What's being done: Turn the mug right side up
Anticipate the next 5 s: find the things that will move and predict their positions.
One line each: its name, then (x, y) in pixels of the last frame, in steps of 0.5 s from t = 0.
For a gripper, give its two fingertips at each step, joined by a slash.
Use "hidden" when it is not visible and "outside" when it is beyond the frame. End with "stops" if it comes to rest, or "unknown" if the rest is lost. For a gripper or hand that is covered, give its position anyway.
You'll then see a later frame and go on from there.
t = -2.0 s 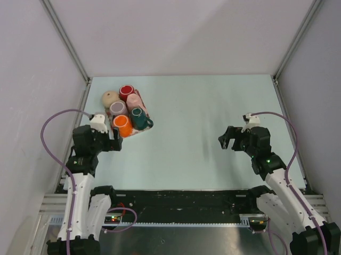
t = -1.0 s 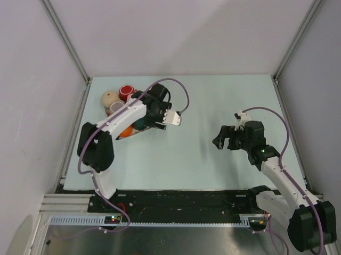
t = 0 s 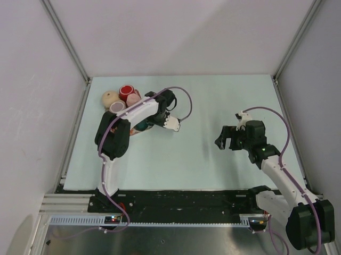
dark green mug: (141, 120) (156, 108) (171, 111) (185, 114) (241, 135) (251, 144) stops
orange mug: (122, 126) (122, 126) (122, 126) (122, 126) (122, 126) (122, 126) (123, 126) (126, 125) (138, 104) (161, 97) (182, 103)
robot's left gripper: (151, 122)/(151, 122) (164, 98)/(165, 99) (180, 98)/(180, 98) (180, 97)/(183, 102) (142, 91)/(156, 101) (113, 125)/(127, 129) (111, 132)/(119, 135) (118, 133)/(118, 133) (127, 119)/(127, 119) (155, 107)/(155, 107) (158, 107)/(165, 114)
robot's right gripper: (216, 141)/(231, 141) (208, 126)/(220, 125) (185, 117)/(192, 113) (178, 119)/(178, 119) (232, 134)/(234, 135) (243, 144)/(245, 145) (238, 139)/(252, 142) (237, 134)/(252, 138) (208, 123)/(223, 123) (168, 102)/(175, 102) (166, 99)/(166, 99)

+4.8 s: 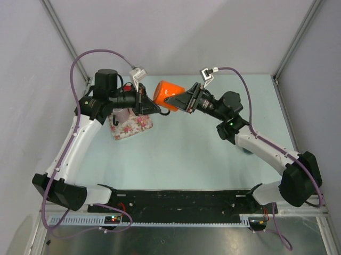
orange mug: (169, 96) (208, 117) (219, 138) (219, 143) stops
mauve mug: (119, 111) (119, 111) (119, 111) (119, 111) (119, 111) (121, 111) (136, 101) (150, 96) (170, 107) (188, 127) (194, 140)
robot's left gripper: (161, 110)/(161, 111) (131, 106)/(147, 114) (108, 119)/(124, 124) (110, 124)/(120, 128) (111, 122)/(117, 125) (115, 121)/(116, 122) (120, 116)/(121, 117) (148, 114)/(149, 114) (140, 106)/(153, 115) (121, 110)/(138, 118) (129, 100)/(138, 115)
robot's right gripper: (165, 99)/(166, 99) (196, 114)/(198, 114) (211, 143)/(213, 143) (208, 147)/(212, 146) (205, 142)/(215, 141) (205, 139)/(217, 138) (171, 124)/(185, 121) (152, 101)/(158, 101) (158, 105)/(159, 105) (183, 135)/(184, 135) (183, 145)/(190, 143)

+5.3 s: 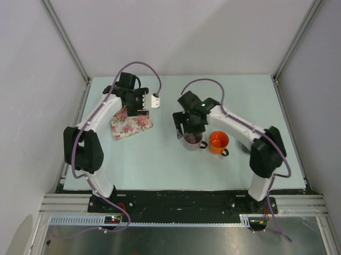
pink mug: (136, 105) (135, 106) (134, 112) (144, 114) (150, 111) (154, 114) (164, 127) (178, 150) (182, 155) stops
robot's left gripper: (138, 99)/(139, 113) (144, 106)/(142, 115) (141, 110)/(141, 111) (146, 101)/(146, 102) (149, 98)/(149, 98) (149, 99)/(150, 99) (122, 85)/(139, 97) (106, 102)/(123, 108) (109, 102)/(123, 111) (119, 98)/(122, 110) (121, 99)/(122, 109)
robot's right gripper: (179, 137)/(194, 134) (197, 130)/(212, 130) (196, 130)/(211, 130) (192, 124)/(206, 123) (156, 121)/(168, 116) (150, 115)/(151, 115) (162, 128)/(163, 128) (173, 159)/(174, 158) (176, 165)/(181, 160) (167, 159)/(179, 147) (168, 151)/(181, 141)

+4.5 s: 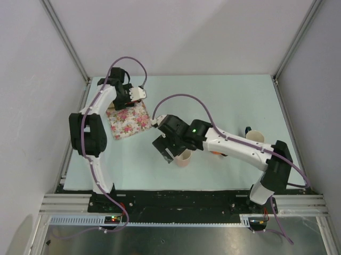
round beige mug: (111, 99) hidden (111, 99) hidden hidden hidden (112, 110) (120, 118) (132, 120) (140, 115) (150, 118)
robot's left gripper: (119, 98)/(122, 109) (121, 100)/(122, 109) (122, 111)/(121, 119) (119, 106)/(115, 118) (120, 105)/(117, 110) (120, 106)/(120, 106) (123, 109)/(123, 109) (129, 112)/(129, 112) (137, 109)/(137, 109) (143, 103)/(144, 103) (138, 99)/(144, 104)
robot's right gripper: (166, 157)/(179, 146) (168, 151)/(181, 142) (167, 152)/(180, 143) (166, 154)/(179, 144) (165, 155)/(178, 145) (165, 154)/(178, 145) (166, 142)/(180, 135) (162, 125)/(175, 121) (150, 120)/(159, 118) (146, 118)/(154, 119) (145, 116)/(145, 116)

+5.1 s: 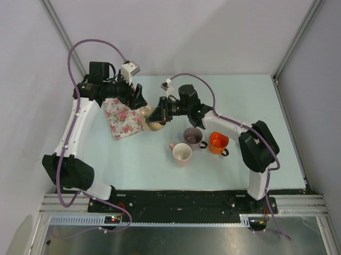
round beige mug: (154, 120) (208, 105) (224, 112) (237, 117) (237, 117) (237, 117) (237, 117) hidden (237, 117) stops
red mug: (129, 95) (129, 95) hidden hidden hidden (125, 100) (127, 97) (144, 100) (152, 100) (182, 103) (243, 110)
robot's left gripper: (135, 93)/(147, 103) (124, 84)/(138, 95) (131, 89)/(135, 105) (135, 89)/(132, 104) (139, 93)/(137, 102) (136, 99)/(136, 99) (135, 89)/(135, 89) (148, 84)/(148, 84) (156, 85)/(156, 85) (145, 76)/(157, 89) (124, 94)/(139, 105)
robot's right gripper: (147, 120)/(148, 120) (199, 107)/(199, 106) (227, 118)/(228, 118) (222, 117)/(231, 118) (219, 115)/(233, 117) (220, 110)/(234, 112) (201, 107)/(216, 106) (163, 102)/(173, 98) (152, 105)/(159, 102) (161, 109)/(162, 109) (252, 102)/(252, 102)

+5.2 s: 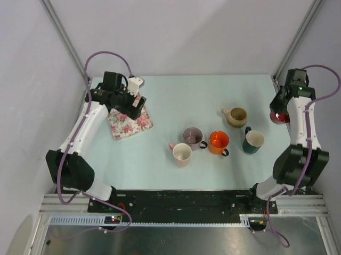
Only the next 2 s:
red mug: (280, 114) (277, 131) (275, 134) stops
robot's left gripper: (125, 106)/(140, 115) (124, 110)/(139, 119) (123, 110)/(138, 118) (98, 107)/(118, 108) (98, 132)/(118, 131)
robot's right gripper: (273, 110)/(274, 111) (269, 130)/(270, 130) (263, 124)/(274, 132) (242, 107)/(261, 111) (232, 139)/(248, 142)

